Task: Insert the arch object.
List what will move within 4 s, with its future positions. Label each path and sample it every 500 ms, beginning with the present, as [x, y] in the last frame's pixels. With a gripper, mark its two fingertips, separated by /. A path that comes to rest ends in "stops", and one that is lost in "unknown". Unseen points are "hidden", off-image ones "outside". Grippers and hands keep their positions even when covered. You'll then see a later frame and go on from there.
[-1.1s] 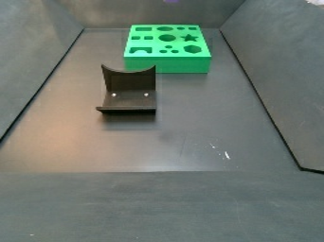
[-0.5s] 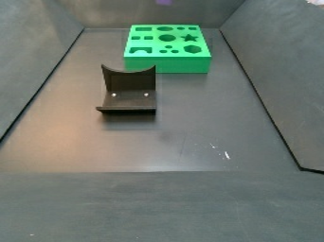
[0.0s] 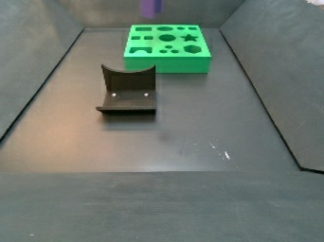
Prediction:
purple arch block: [151, 0] [143, 0] [143, 6] [143, 12] [143, 18] [140, 20] [139, 22] [139, 27] [140, 33]
robot gripper: outside outside outside outside [149, 2]/[150, 0] [148, 7]/[148, 3] [147, 9]/[147, 5] [147, 16]/[147, 12] [147, 25]/[147, 20]

